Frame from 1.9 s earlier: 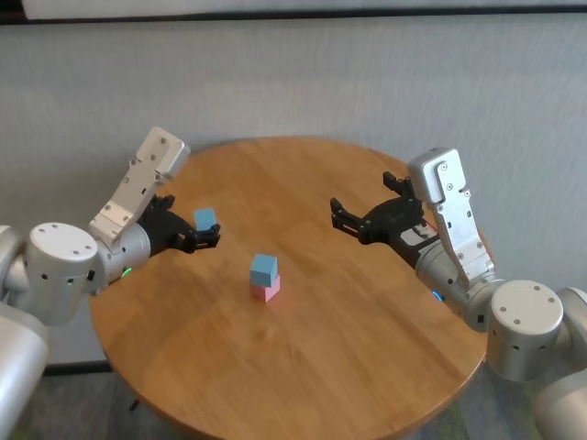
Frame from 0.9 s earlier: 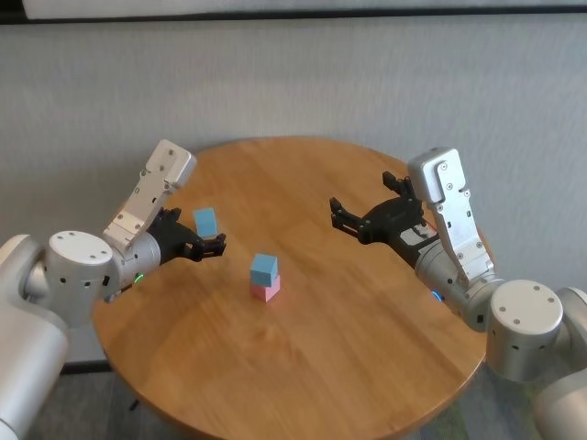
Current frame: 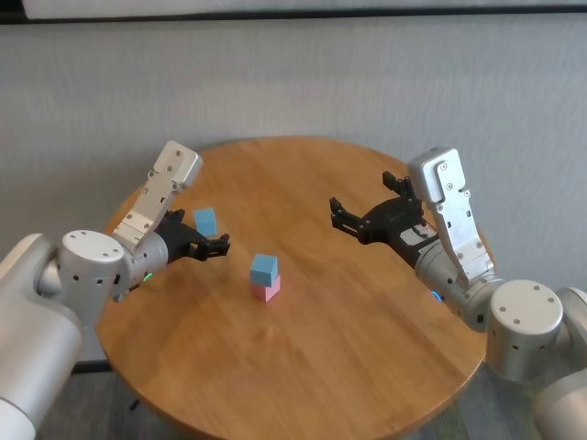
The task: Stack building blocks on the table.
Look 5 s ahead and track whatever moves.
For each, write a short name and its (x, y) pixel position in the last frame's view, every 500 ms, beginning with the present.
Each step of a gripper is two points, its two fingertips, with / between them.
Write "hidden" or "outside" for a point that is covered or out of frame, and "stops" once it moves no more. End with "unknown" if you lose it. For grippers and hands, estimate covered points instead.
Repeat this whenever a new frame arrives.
robot's left gripper: (179, 215)/(221, 237) (181, 218)/(224, 239) (182, 223)/(225, 243) (186, 223)/(229, 241) (186, 222)/(230, 239) (187, 222)/(230, 239) (186, 222)/(229, 239) (185, 220)/(229, 236) stops

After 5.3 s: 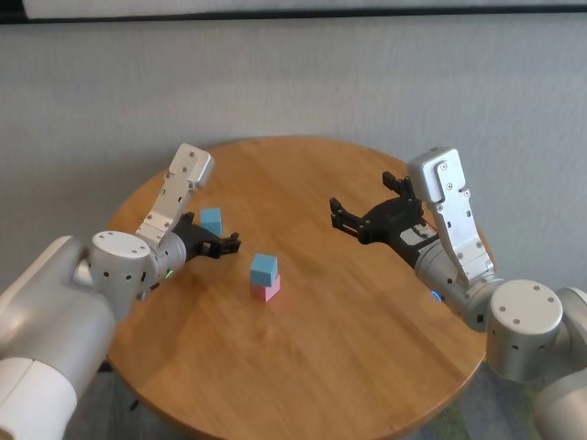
light blue cube: (211, 222) (211, 222) (211, 222) (211, 222) (211, 222) (211, 222) (211, 222) (211, 222) (210, 221) (204, 218) (195, 199)
robot's left gripper: (187, 216)/(229, 234) (182, 211)/(224, 230) (182, 212)/(224, 231) (183, 213)/(225, 231) (185, 212)/(227, 229) (188, 211)/(229, 229) (188, 211)/(229, 228) (192, 212)/(226, 226) (195, 214)/(220, 224) (189, 209)/(212, 219) (178, 189)/(202, 200)

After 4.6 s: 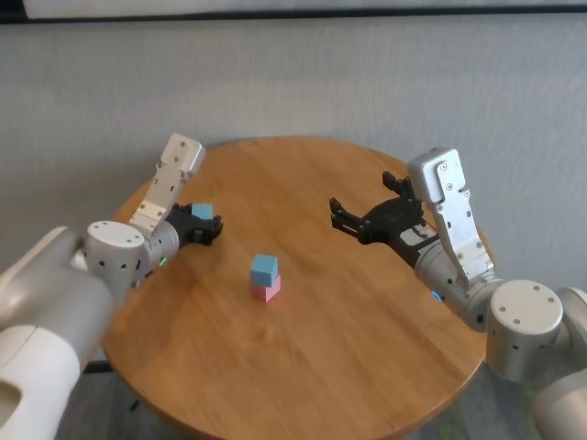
light blue cube: (203, 217) (193, 194) (190, 201) (195, 207) (217, 212) (241, 223) (251, 240) (263, 234) (265, 243) (260, 248) (259, 249)
robot's left gripper: (187, 206)/(210, 216) (176, 185)/(200, 196) (170, 181)/(195, 195) (180, 194)/(206, 208) (204, 203)/(230, 216) (228, 217)/(253, 231) (239, 227)/(263, 243) (251, 225)/(275, 241) (252, 230)/(276, 246) (247, 236)/(271, 251) (246, 239)/(271, 254)

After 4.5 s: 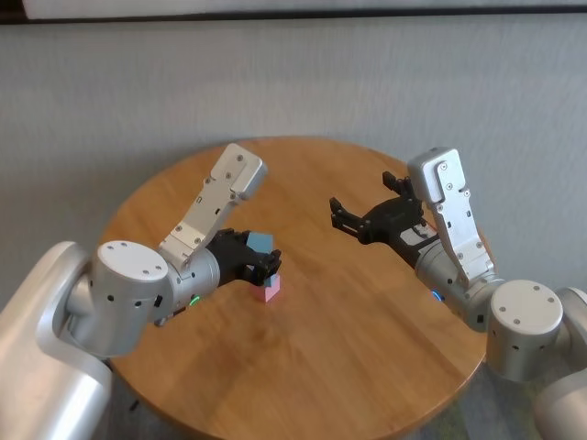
robot's left gripper: (247, 236)/(271, 251) (246, 239)/(271, 254) (244, 240)/(269, 254) (244, 240)/(268, 254) (247, 241)/(271, 256) (248, 241)/(272, 256) (246, 240)/(273, 256) (238, 231)/(275, 253) (205, 198)/(251, 227) (145, 178)/(196, 206) (128, 177)/(180, 204)

